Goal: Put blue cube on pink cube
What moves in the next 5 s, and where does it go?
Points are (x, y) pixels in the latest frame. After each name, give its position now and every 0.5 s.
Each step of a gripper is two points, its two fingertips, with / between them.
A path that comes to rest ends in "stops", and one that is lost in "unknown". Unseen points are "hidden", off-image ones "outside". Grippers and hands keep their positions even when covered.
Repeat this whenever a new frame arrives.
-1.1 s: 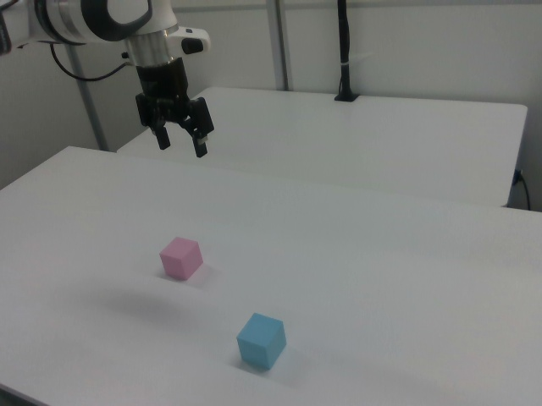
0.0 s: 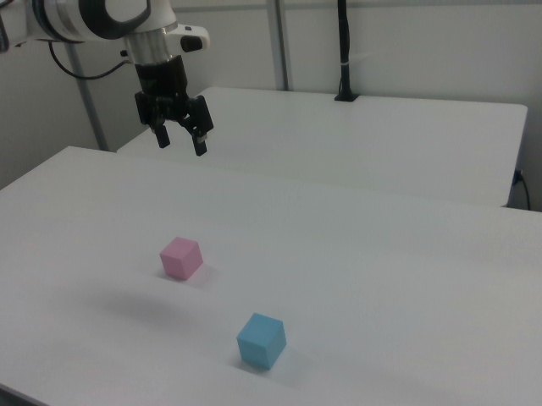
blue cube: (262, 341) (262, 341) (262, 341) (262, 341) (262, 341) (262, 341) (262, 341) (263, 342) (260, 310) (253, 273) (225, 227)
gripper: (201, 155)/(167, 147) (185, 161)/(147, 154) (226, 188)/(179, 179) (249, 248)/(204, 235) (281, 328)/(239, 315) (285, 340)/(243, 326) (284, 345)/(243, 331) (277, 349)/(252, 340) (278, 335)/(251, 328) (270, 277)/(241, 270) (252, 225)/(222, 220)

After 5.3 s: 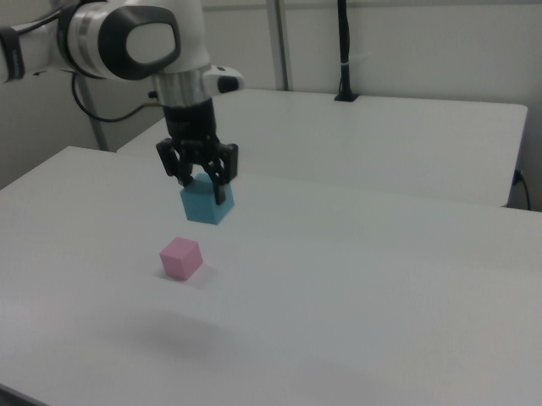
blue cube: (207, 199) (179, 186) (159, 181) (162, 203) (166, 224) (170, 229) (175, 233) (179, 237) stops
gripper: (222, 204)/(195, 200) (182, 179)/(159, 176) (166, 181)/(146, 176) (170, 197)/(150, 192) (175, 229)/(156, 223) (181, 236)/(163, 232) (190, 234)/(160, 228) (191, 229)/(160, 222) (178, 167)/(145, 160) (194, 154)/(158, 148) (196, 154)/(160, 148)

